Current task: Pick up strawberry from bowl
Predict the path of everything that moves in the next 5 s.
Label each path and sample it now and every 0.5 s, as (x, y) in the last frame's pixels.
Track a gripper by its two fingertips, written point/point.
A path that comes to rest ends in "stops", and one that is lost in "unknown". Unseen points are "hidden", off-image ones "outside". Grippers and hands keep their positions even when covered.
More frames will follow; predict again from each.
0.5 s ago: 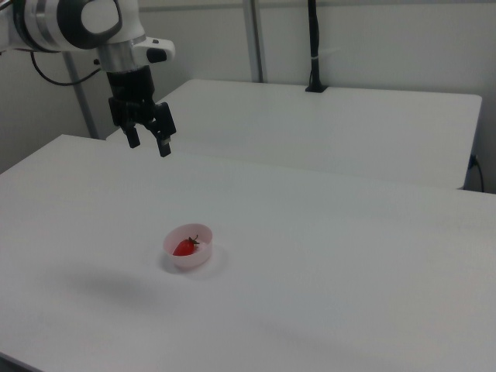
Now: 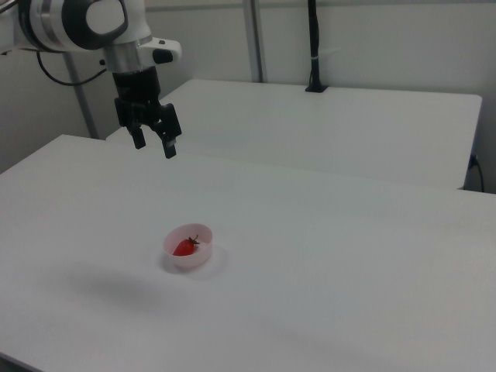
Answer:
red strawberry: (185, 247) (185, 247) (185, 247) (185, 247) (185, 247) (185, 247) (185, 247) (185, 248) (186, 237) (192, 222) (248, 234)
gripper: (171, 156)/(143, 148) (174, 161)/(143, 155) (186, 186)/(160, 181) (192, 218)/(169, 213) (197, 238)/(176, 232) (194, 242)/(174, 236) (195, 248)/(176, 242) (198, 255)/(182, 249) (196, 252)/(184, 248) (201, 223)/(188, 218) (266, 237)/(250, 235)

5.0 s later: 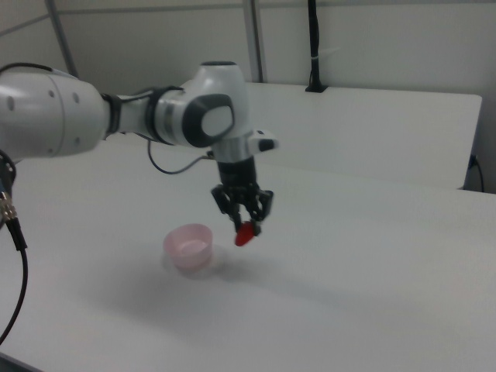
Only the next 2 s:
red strawberry: (246, 232) (266, 244) (286, 256) (298, 265) (297, 267)
gripper: (256, 234)/(240, 231) (297, 256)/(280, 254) (302, 256)/(276, 254) (273, 209)/(240, 206) (180, 164)/(152, 161)

